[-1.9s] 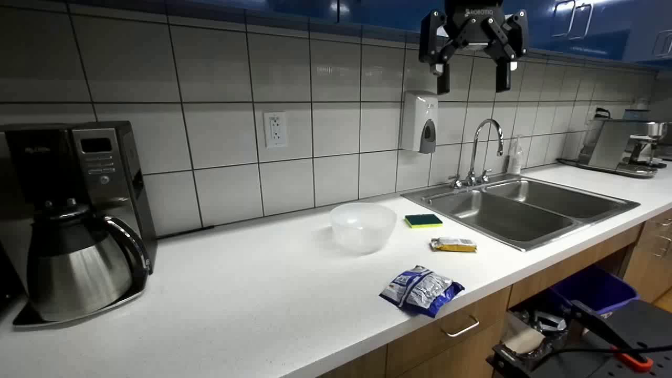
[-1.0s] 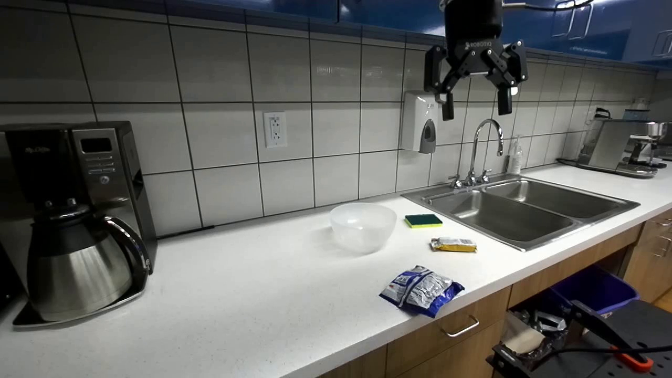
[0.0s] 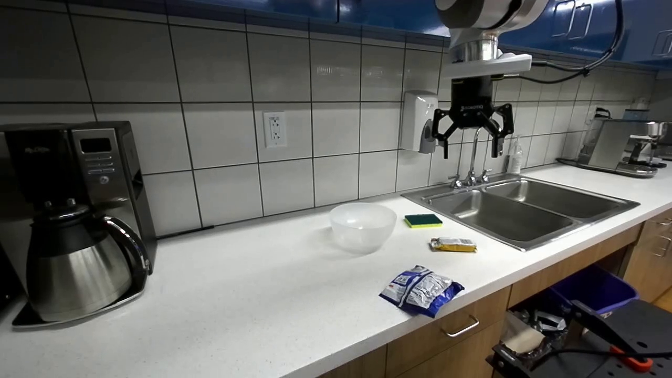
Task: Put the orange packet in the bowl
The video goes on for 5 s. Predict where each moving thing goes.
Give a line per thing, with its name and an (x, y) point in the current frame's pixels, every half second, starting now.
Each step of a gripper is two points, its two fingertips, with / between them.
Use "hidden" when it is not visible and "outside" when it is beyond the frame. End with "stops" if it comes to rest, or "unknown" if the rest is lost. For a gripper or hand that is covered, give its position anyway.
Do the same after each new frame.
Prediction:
gripper: (493, 157)/(448, 159) (473, 175)/(434, 173) (463, 193)/(430, 189) (465, 200)/(436, 195) (460, 211)/(437, 204) (467, 231)/(446, 223) (473, 241)/(453, 232) (473, 243)/(455, 234) (471, 246)/(453, 237) (462, 242)/(444, 233) (463, 243)/(445, 234)

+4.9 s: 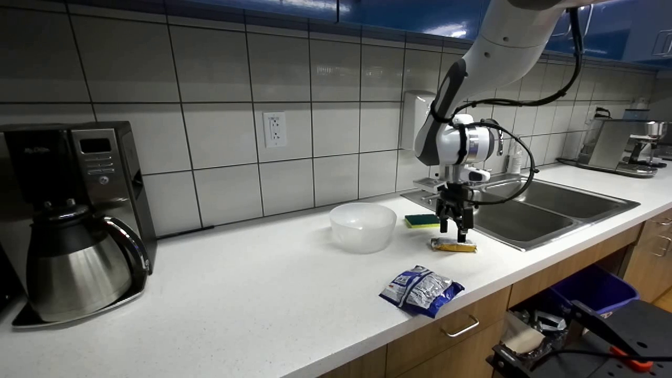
orange snack packet: (454, 245) (454, 245) (454, 245) (453, 245) (451, 240) (449, 234) (447, 221) (437, 209) (416, 204) (399, 208) (386, 219)
gripper: (463, 243)/(445, 234) (465, 246)/(447, 236) (465, 249)/(447, 239) (464, 250)/(447, 240) (458, 248)/(450, 243) (461, 240)/(451, 235) (461, 228)/(451, 223) (449, 212)/(439, 207) (427, 209)/(416, 204) (407, 207)/(395, 202) (389, 210)/(377, 205)

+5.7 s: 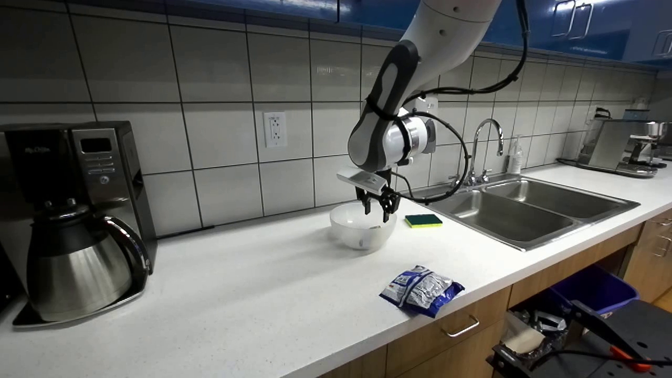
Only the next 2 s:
gripper: (386, 220)/(368, 214) (396, 212)/(371, 203) (412, 204)/(385, 195) (443, 216)/(410, 209) (475, 235)/(435, 231)

